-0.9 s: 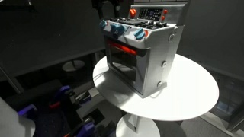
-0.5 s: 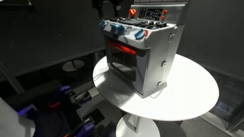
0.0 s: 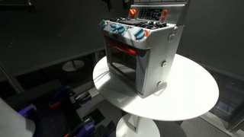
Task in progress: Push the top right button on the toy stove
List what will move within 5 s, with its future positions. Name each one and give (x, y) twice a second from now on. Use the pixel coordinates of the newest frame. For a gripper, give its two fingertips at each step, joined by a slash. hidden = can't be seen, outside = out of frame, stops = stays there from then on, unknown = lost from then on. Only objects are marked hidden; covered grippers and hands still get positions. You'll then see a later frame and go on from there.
black robot gripper: (110, 11)/(125, 9) (130, 7)/(145, 5) (149, 6)/(164, 4) (161, 8)/(177, 5) (165, 12)/(180, 10) (165, 14)/(180, 12) (165, 15)/(180, 12) (165, 14)/(180, 11) (165, 12)/(180, 10) (163, 12)/(178, 9) (161, 11)/(175, 8)

